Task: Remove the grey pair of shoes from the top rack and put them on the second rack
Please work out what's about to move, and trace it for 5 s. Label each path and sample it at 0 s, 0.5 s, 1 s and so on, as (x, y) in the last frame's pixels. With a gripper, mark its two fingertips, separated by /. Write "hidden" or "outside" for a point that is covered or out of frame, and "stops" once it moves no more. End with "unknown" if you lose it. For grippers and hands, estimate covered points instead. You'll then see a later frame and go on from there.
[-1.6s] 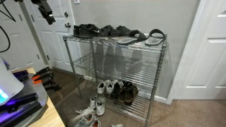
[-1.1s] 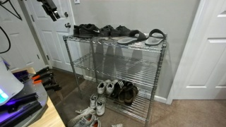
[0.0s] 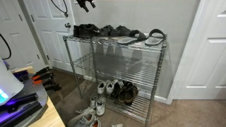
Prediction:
gripper: (94, 8)/(88, 12) (96, 8)/(90, 12) (98, 7)/(92, 11) (110, 9)/(103, 12) (114, 20)/(105, 22) (113, 24)/(104, 26) (113, 25)/(104, 27) (111, 29)/(102, 31) (114, 27)/(105, 30) (118, 29)/(109, 31) (117, 36)/(109, 36)

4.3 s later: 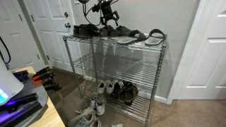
grey pair of shoes: (114, 32) (114, 32) (114, 32) (113, 31) (111, 30) (102, 24) (91, 26) (89, 33) (99, 45) (104, 54) (103, 60)
gripper: (117, 26)/(108, 29) (118, 35)/(109, 36) (115, 35)/(110, 36) (113, 35)/(111, 35) (110, 32)/(108, 32) (99, 22)/(97, 22) (87, 20)/(85, 20) (77, 25)/(75, 25) (97, 46)/(95, 47) (100, 51)/(98, 51) (98, 56)/(96, 56)

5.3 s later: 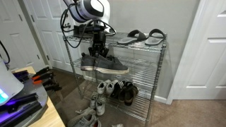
grey pair of shoes: (103, 65) (109, 68) (115, 71) (119, 69) (119, 70) (116, 73) (116, 75) (120, 71) (120, 71) stops
gripper: (98, 65)/(96, 65) (106, 74)/(104, 73) (109, 73)/(107, 72) (113, 71)/(111, 71) (113, 72)/(111, 72) (109, 77)/(107, 77) (110, 79)/(108, 78) (113, 75)/(112, 75) (114, 72)/(113, 72) (117, 69)/(114, 68) (121, 69)/(114, 67)

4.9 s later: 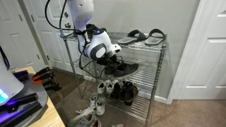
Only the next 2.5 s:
gripper: (120, 69)/(114, 67) (123, 68)/(115, 66) (121, 68)/(112, 66) (116, 71)/(106, 68) (111, 71)/(101, 68) unknown

